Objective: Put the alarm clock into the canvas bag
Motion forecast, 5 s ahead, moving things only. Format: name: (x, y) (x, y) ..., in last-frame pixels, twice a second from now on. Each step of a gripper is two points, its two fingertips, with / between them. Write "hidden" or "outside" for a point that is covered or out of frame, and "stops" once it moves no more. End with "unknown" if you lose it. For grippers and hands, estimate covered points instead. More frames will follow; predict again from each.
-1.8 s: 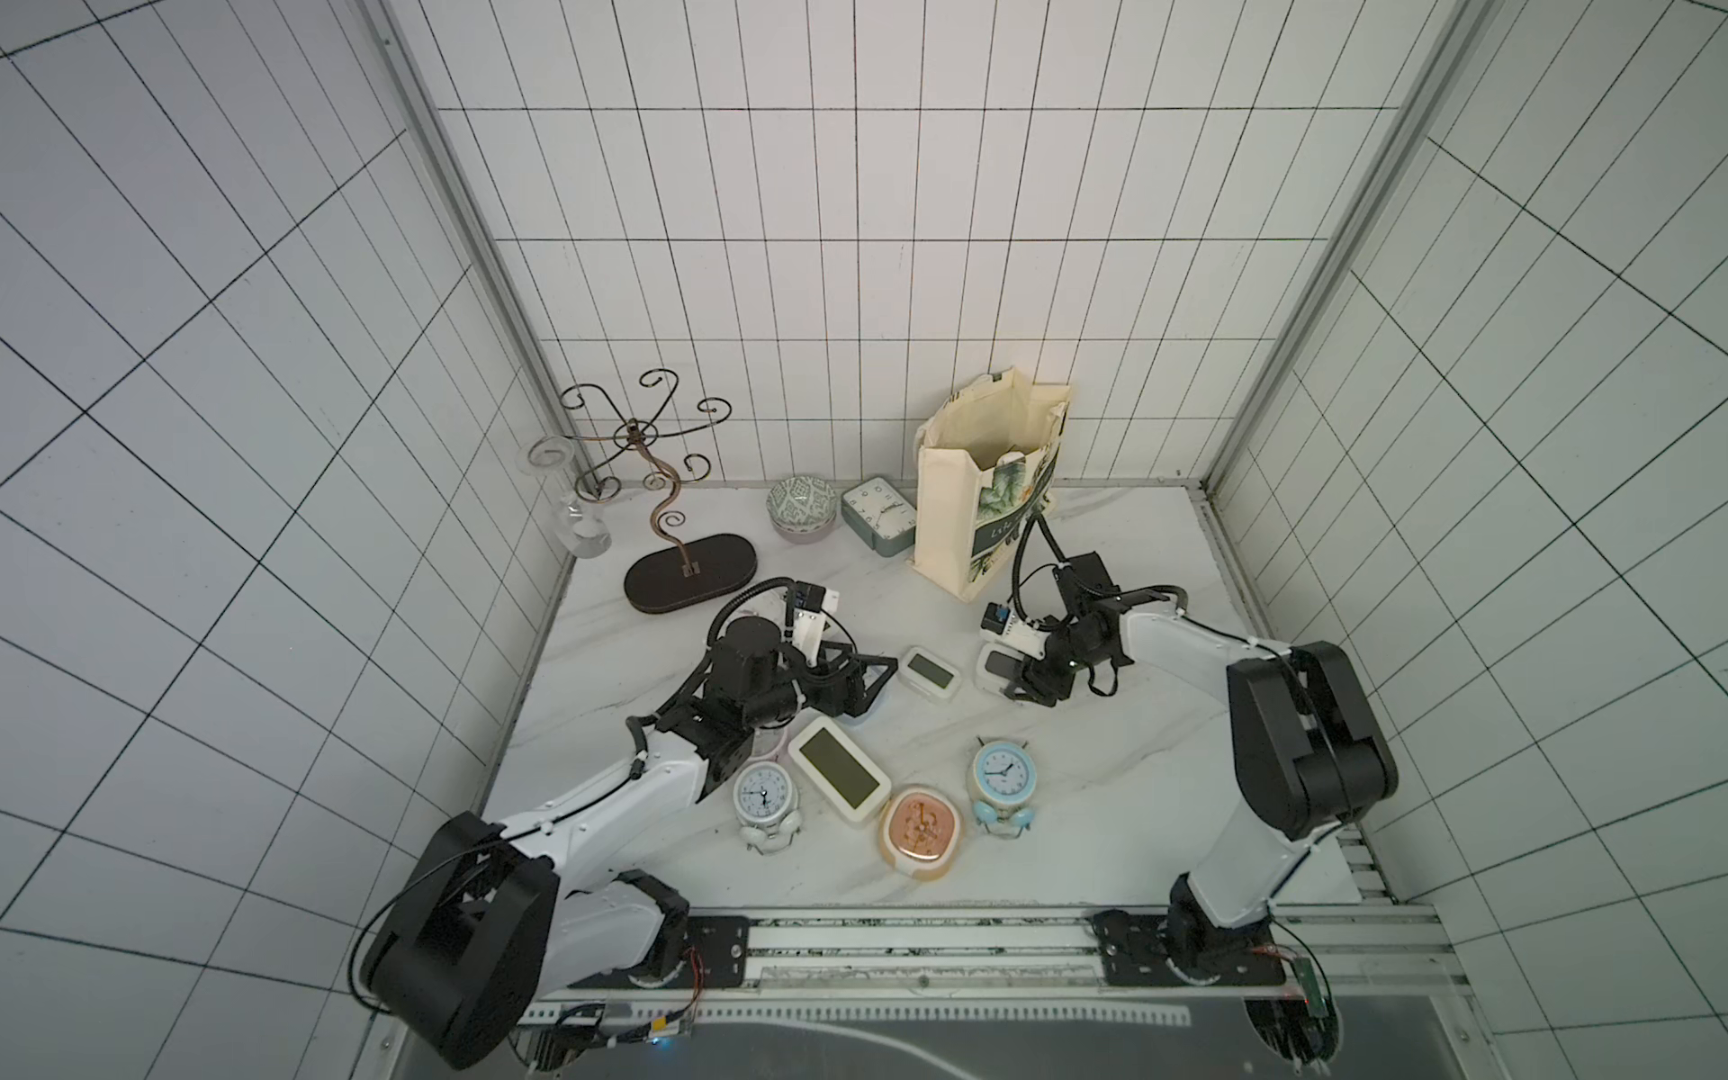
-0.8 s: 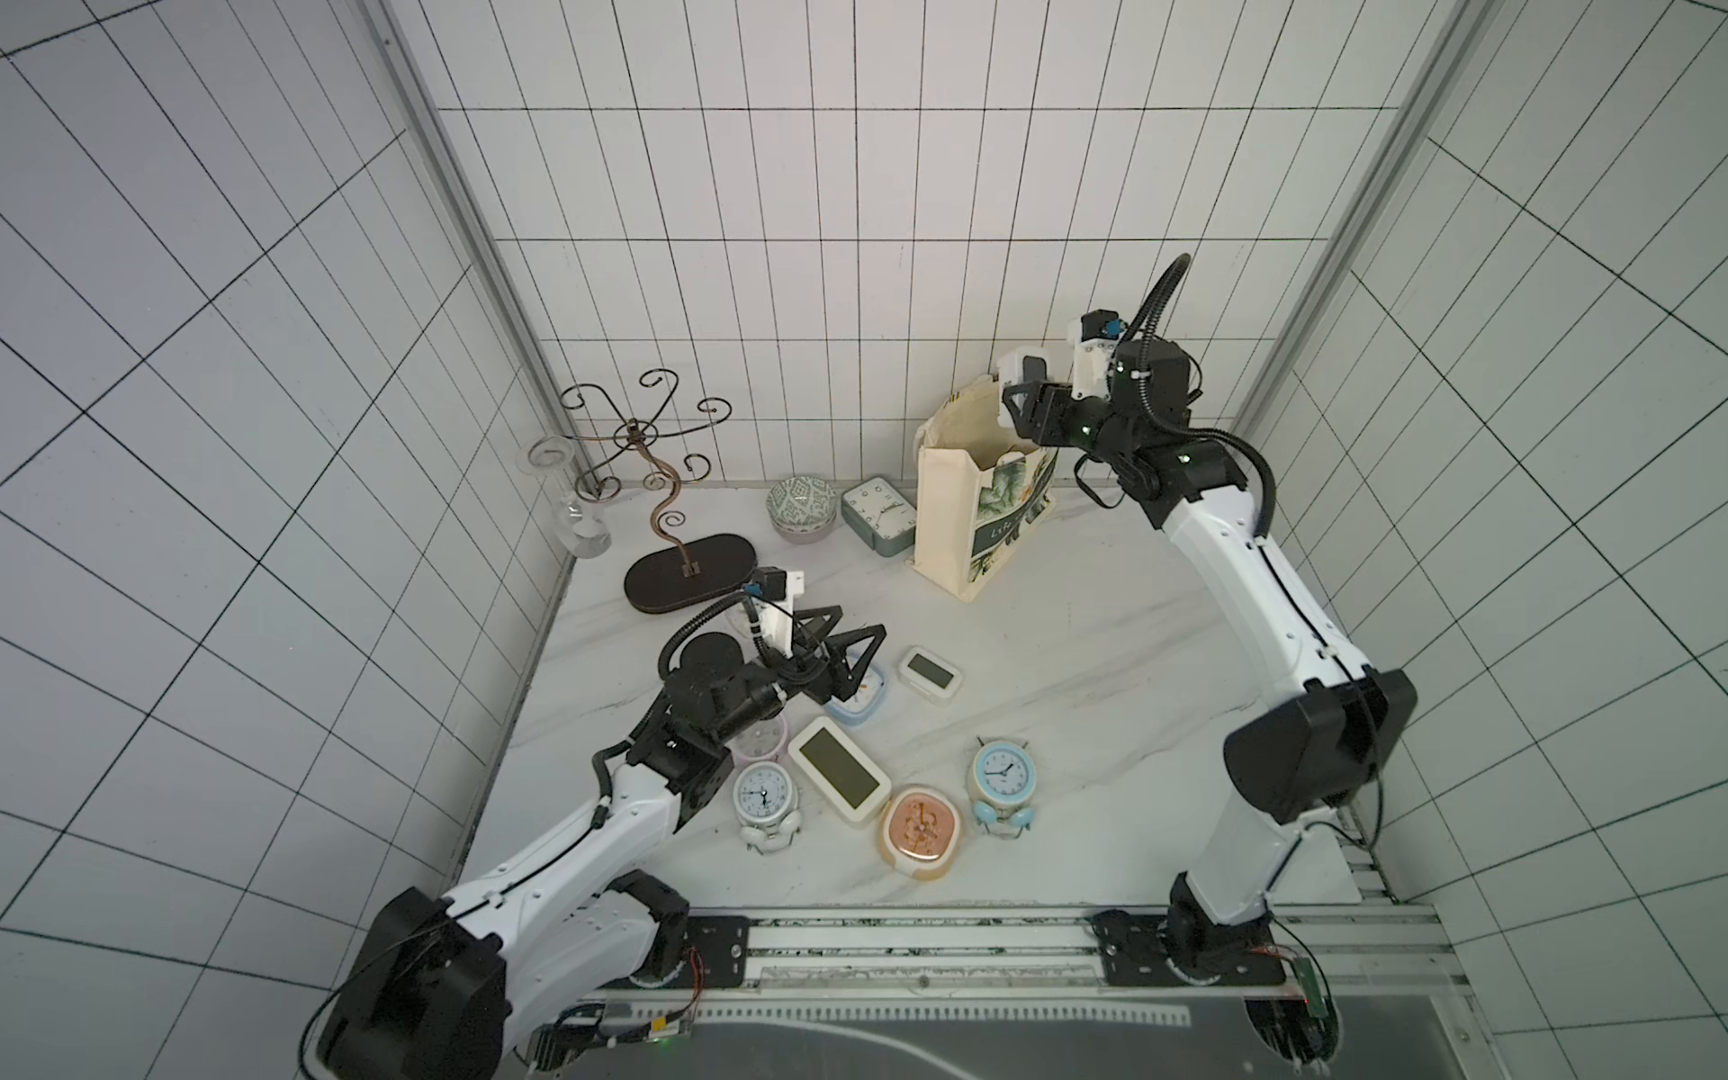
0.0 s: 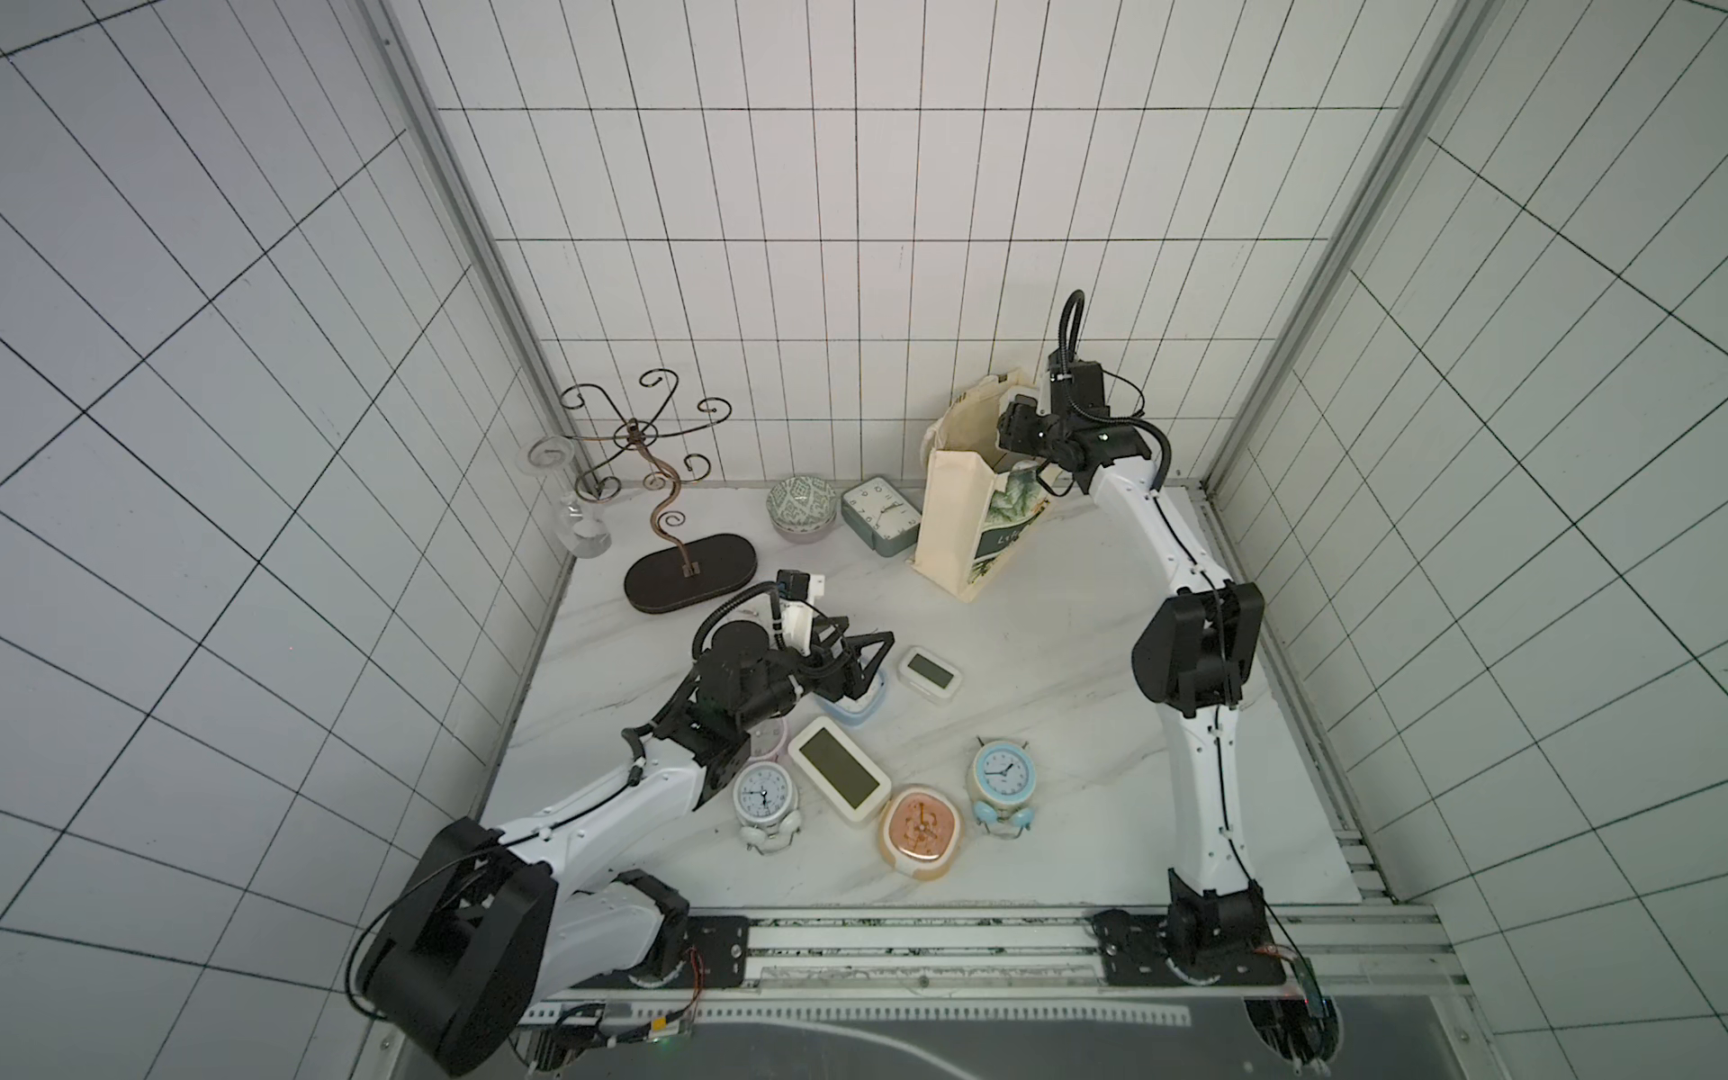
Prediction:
small white rectangular digital clock: (929, 672) (929, 672) (929, 672) (929, 672) (929, 672) (929, 672) (934, 647) (946, 584) (977, 486) (1012, 389) hidden
robot's left gripper: (848, 621)/(890, 636) (850, 623)/(892, 638) (850, 624)/(891, 640) (845, 623)/(888, 638) (819, 640)/(865, 643) (817, 674)/(857, 669) (822, 680)/(860, 675) (825, 664)/(860, 660) (840, 578)/(873, 580) (851, 562)/(886, 565) (851, 565)/(887, 567)
robot's right gripper: (1003, 421)/(1040, 429) (964, 488)/(1000, 484) (956, 492)/(1010, 486) (1003, 416)/(1067, 412) (980, 610)/(1027, 581) (938, 707)/(975, 677) (922, 700)/(950, 672) (921, 652)/(944, 630) (1004, 444)/(1037, 439) (991, 422)/(1022, 426) (986, 457)/(1016, 457)

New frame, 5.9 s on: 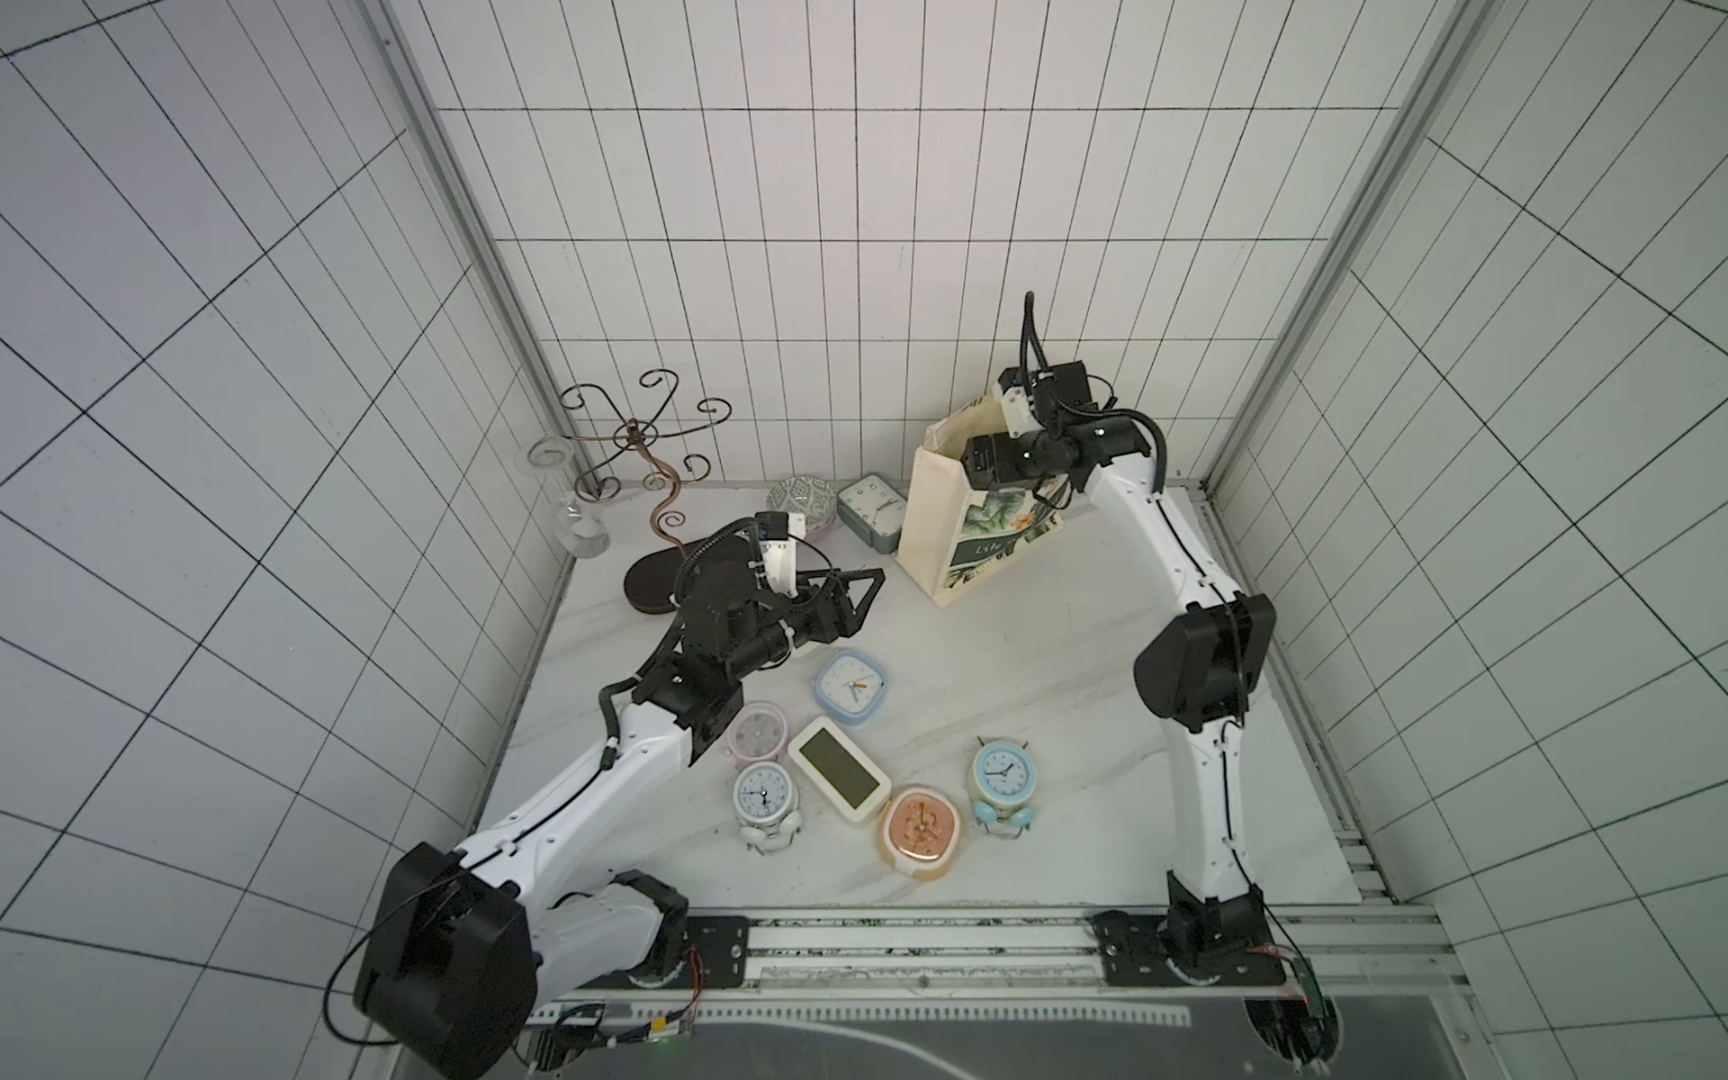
light blue twin-bell alarm clock: (1002, 783) (1002, 783) (1002, 783) (1002, 783) (1001, 783) (999, 783) (1000, 673) (1001, 534) (1002, 424) hidden hidden
robot's left gripper: (841, 573)/(880, 574) (838, 633)/(877, 636) (881, 698)/(917, 710) (882, 709)/(917, 720) (885, 708)/(919, 721) (887, 710)/(920, 723) (868, 688)/(904, 697) (873, 630)/(910, 638) (856, 616)/(895, 620) (848, 624)/(890, 626) (836, 613)/(880, 616)
robot's right gripper: (967, 460)/(1024, 451) (1040, 533)/(1110, 525) (1002, 719)/(1067, 716) (978, 757)/(1048, 768) (973, 770)/(1045, 779) (966, 766)/(1025, 772) (956, 665)/(1017, 665) (1009, 408)/(1071, 414) (987, 422)/(1038, 424) (975, 447)/(1022, 446) (975, 436)/(1033, 434)

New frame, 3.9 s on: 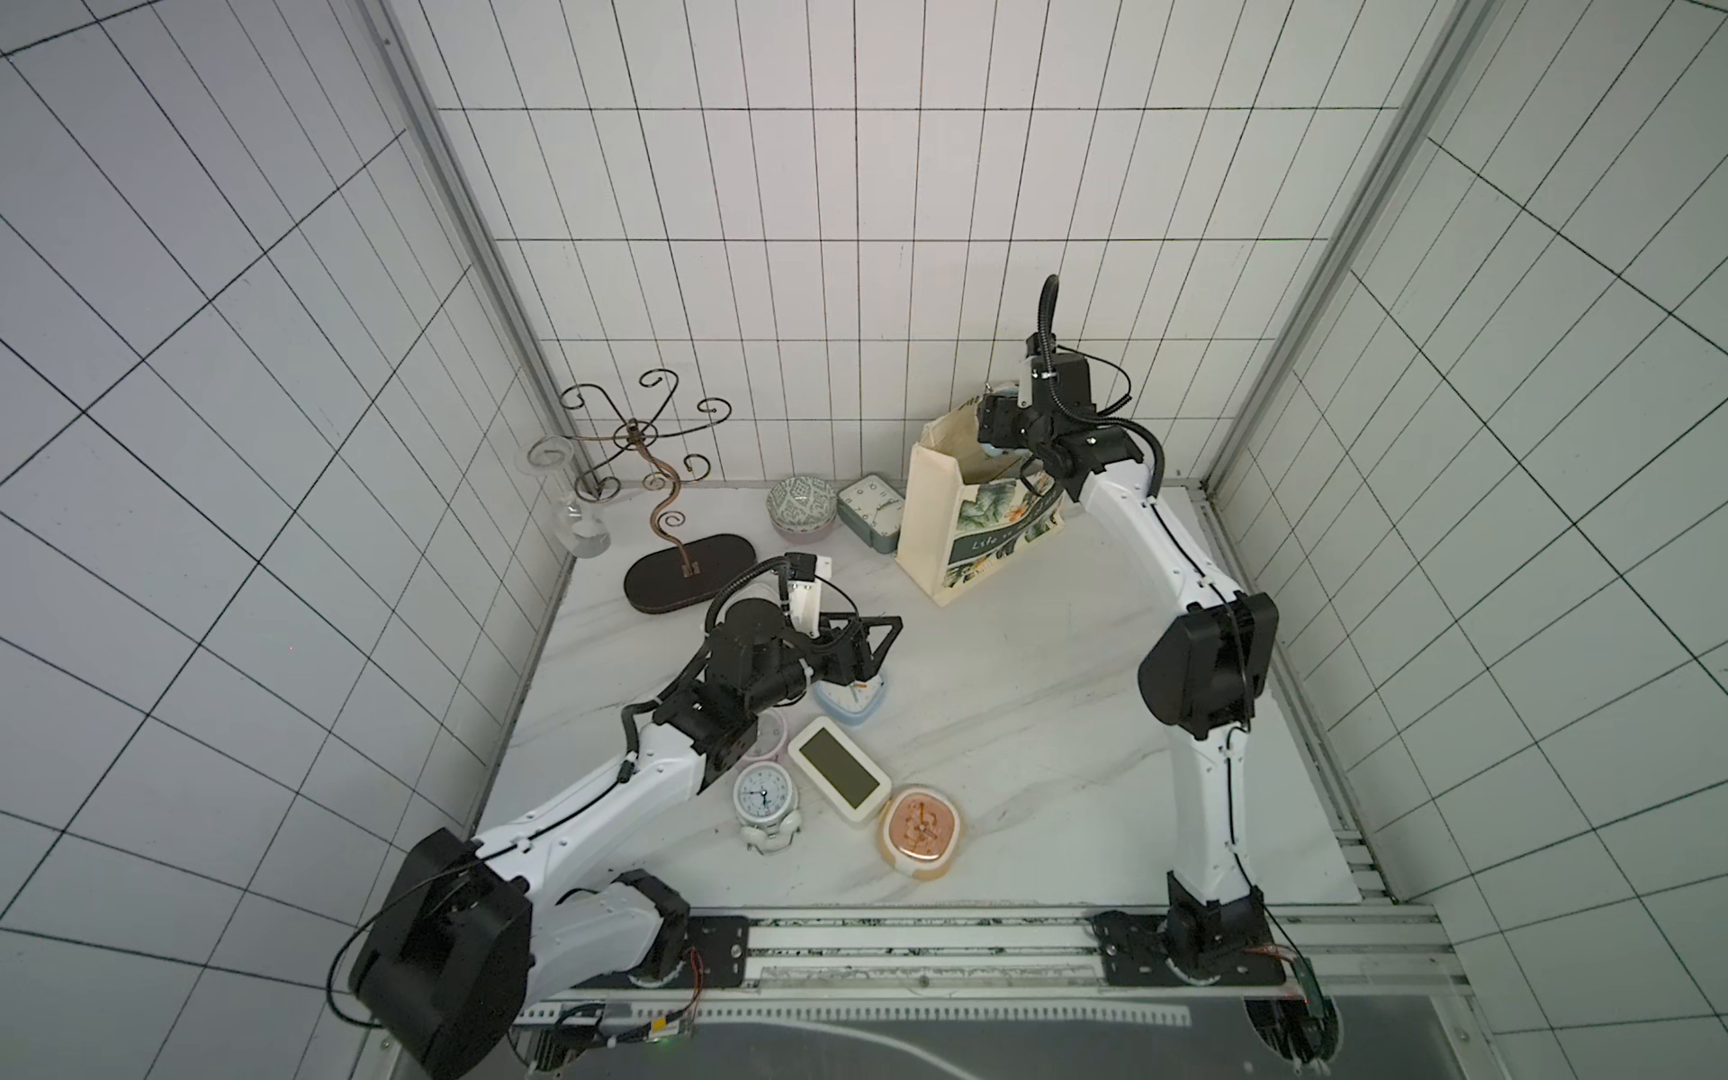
robot's left gripper: (858, 617)/(898, 621) (849, 624)/(890, 625) (842, 615)/(885, 618) (818, 626)/(865, 629) (799, 690)/(848, 690) (788, 687)/(824, 674) (806, 685)/(837, 673) (784, 681)/(823, 665) (758, 679)/(799, 657) stops
robot's right gripper: (988, 405)/(1040, 407) (978, 446)/(1025, 445) (970, 451)/(1026, 449) (1009, 409)/(1081, 394) (951, 647)/(1003, 609) (891, 705)/(934, 671) (888, 682)/(918, 673) (865, 713)/(905, 687) (823, 690)/(869, 651) stops

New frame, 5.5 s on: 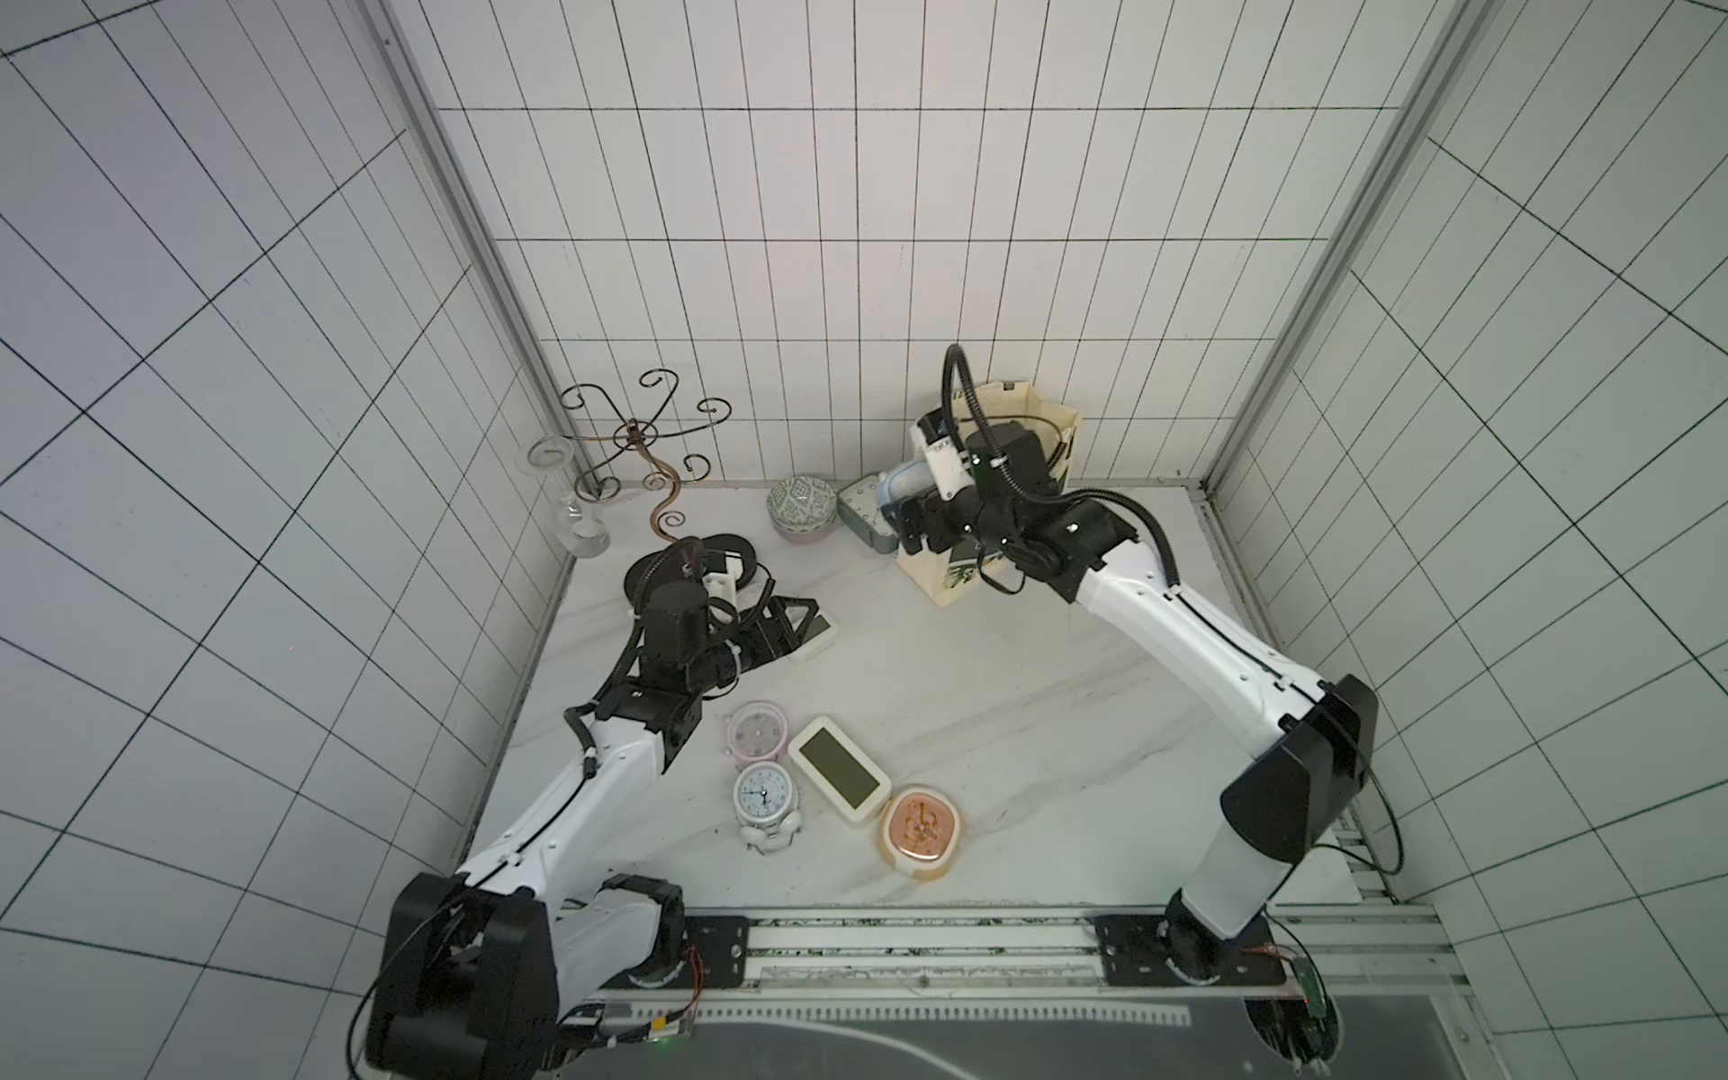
light blue square alarm clock: (910, 491) (1007, 386) (994, 436) (985, 451) hidden hidden hidden hidden hidden hidden hidden
small white rectangular digital clock: (807, 632) hidden hidden hidden hidden (807, 632) (807, 632) (807, 632) (807, 632) (805, 637) (821, 591)
robot's left gripper: (781, 622)/(815, 605) (812, 608)/(846, 595) (793, 615)/(832, 601) (770, 627)/(810, 610) (756, 632)/(798, 613) (755, 641)/(792, 622) (751, 652)/(786, 631) (744, 653)/(780, 631) (744, 654)/(780, 632) (743, 654)/(780, 633) (744, 633)/(779, 617)
robot's right gripper: (890, 509)/(948, 480) (982, 395)/(1042, 388) (968, 446)/(1020, 434) (959, 475)/(1011, 457) (963, 429)/(1021, 409) (924, 498)/(967, 472) (866, 624)/(884, 578) (842, 665)/(835, 609) (819, 657)/(810, 602) (818, 657)/(812, 625) (832, 614)/(834, 579)

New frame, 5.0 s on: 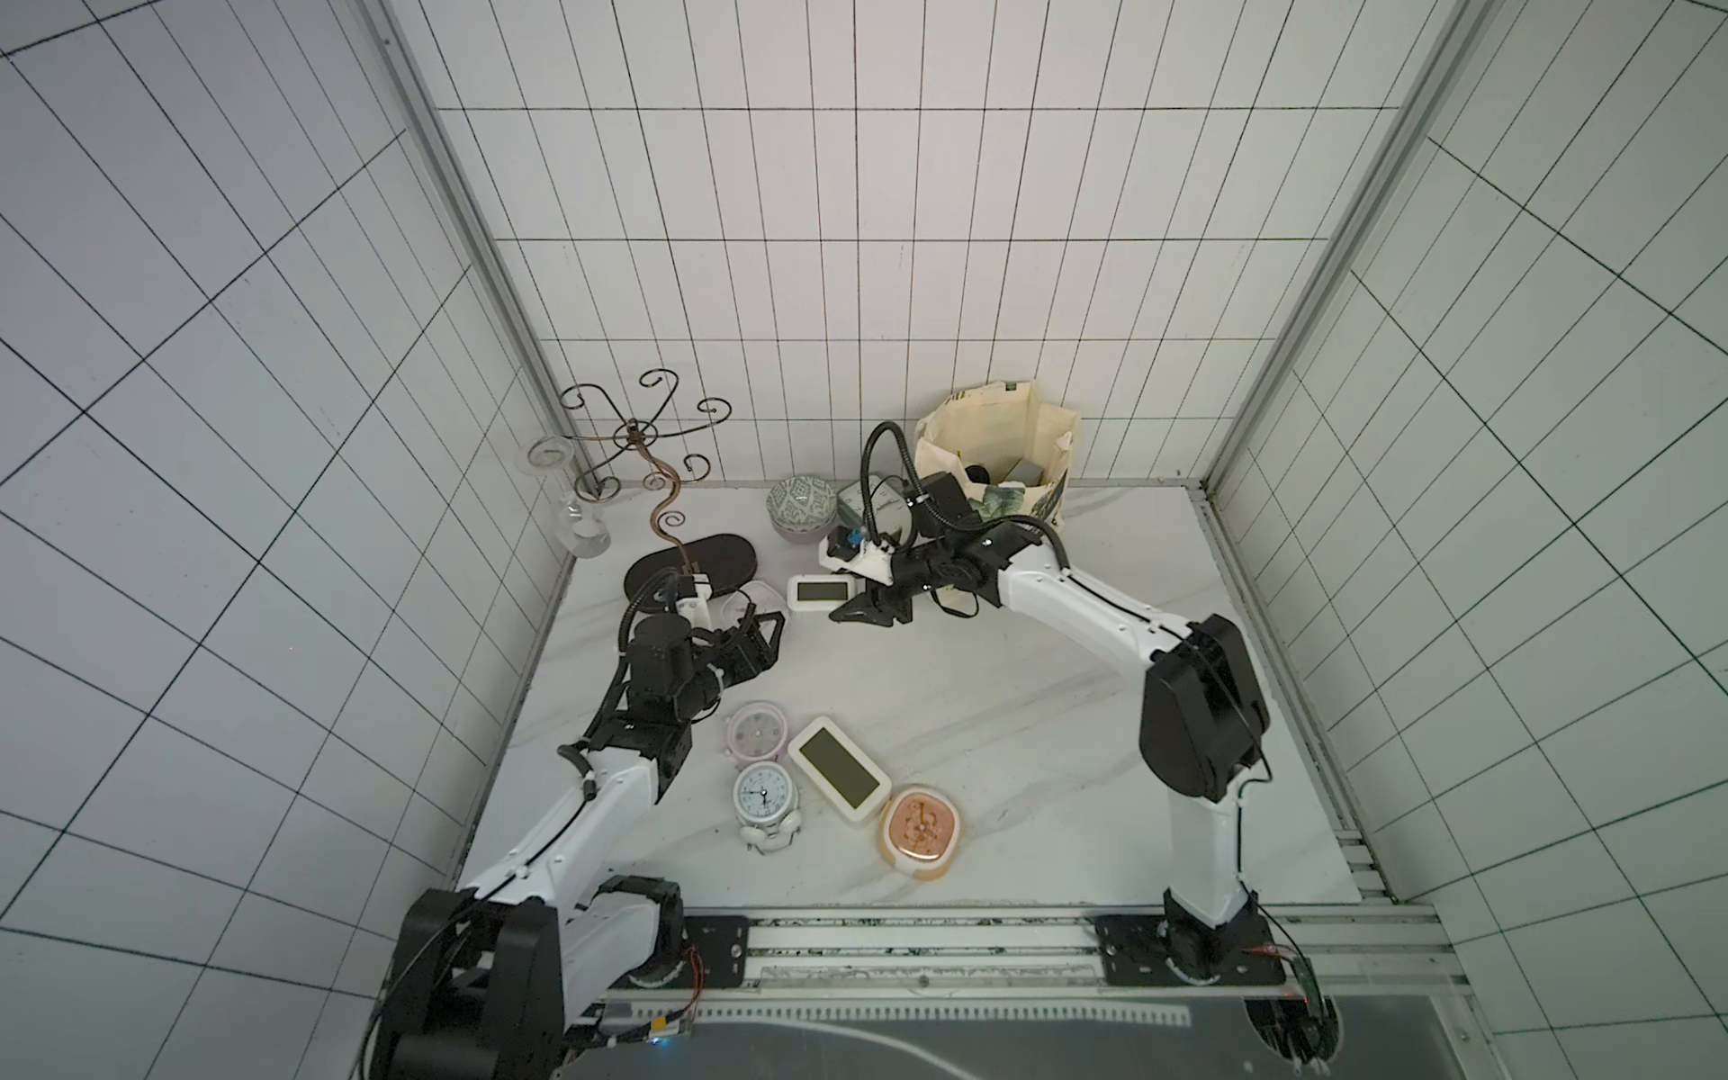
small white rectangular digital clock: (821, 591) (945, 453) (980, 435) hidden hidden hidden hidden hidden hidden hidden hidden
robot's left gripper: (744, 633)/(779, 617) (777, 617)/(812, 612) (796, 618)/(830, 617) (799, 610)/(835, 610) (785, 613)/(823, 610) (761, 615)/(803, 606) (701, 625)/(746, 599) (695, 650)/(727, 623) (729, 647)/(752, 626) (718, 632)/(738, 611) (718, 619)/(736, 600)
robot's right gripper: (832, 614)/(834, 579) (939, 477)/(962, 456) (984, 432)/(1014, 426) (968, 475)/(997, 468) (947, 503)/(995, 487) (957, 440)/(1014, 426) (882, 469)/(934, 440) (818, 577)/(852, 560) (805, 632)/(836, 634) (787, 609)/(809, 622) (776, 598)/(792, 617)

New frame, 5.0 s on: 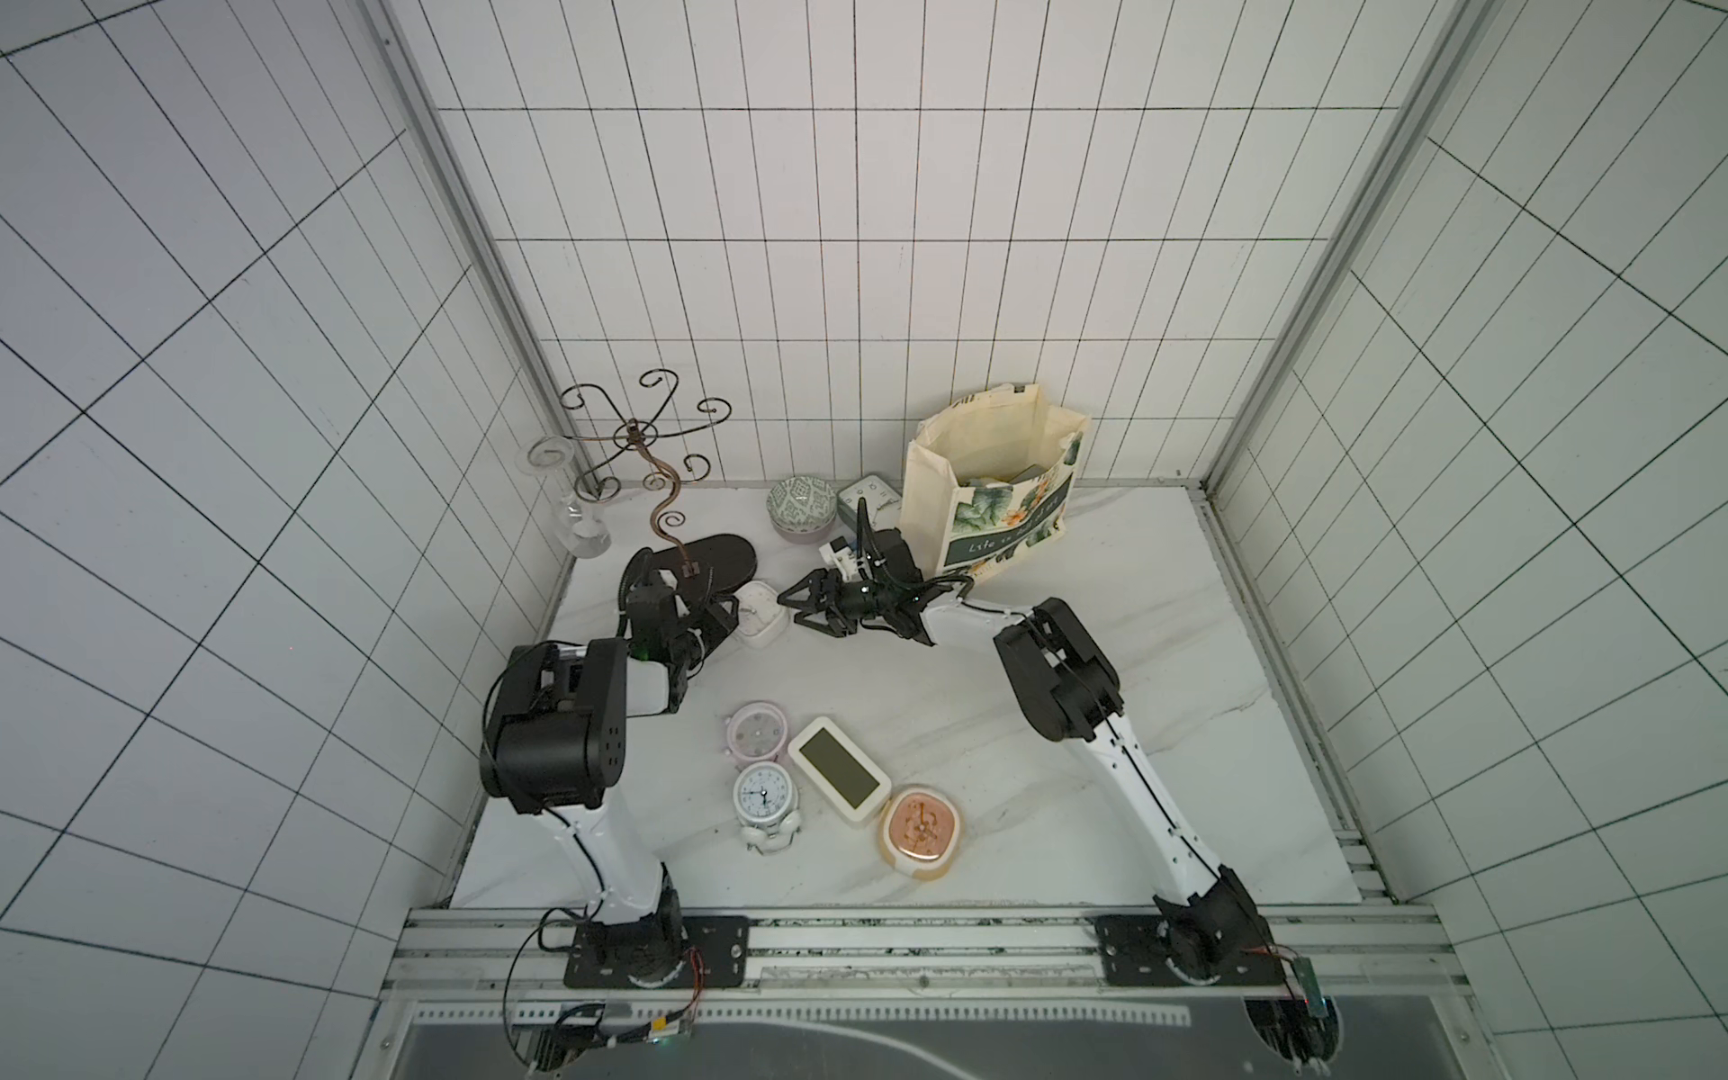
white rounded alarm clock: (756, 613) (759, 613) (767, 602) (812, 488) (959, 415) (995, 428) (990, 461) (986, 476) stops
robot's left gripper: (717, 620)/(735, 601) (726, 612)/(738, 599) (728, 606)/(742, 591) (722, 562)/(744, 547) (809, 513)/(835, 509) (859, 496)/(886, 492) stops
robot's right gripper: (778, 598)/(794, 617) (758, 602)/(771, 620) (767, 595)/(778, 604) (812, 490)/(831, 489) (954, 416)/(978, 416) (991, 422)/(1013, 425) (975, 466)/(994, 471) (979, 452)/(1030, 462) (1045, 395)/(1110, 405) (1060, 436)/(1097, 451) (1063, 468)/(1067, 470)

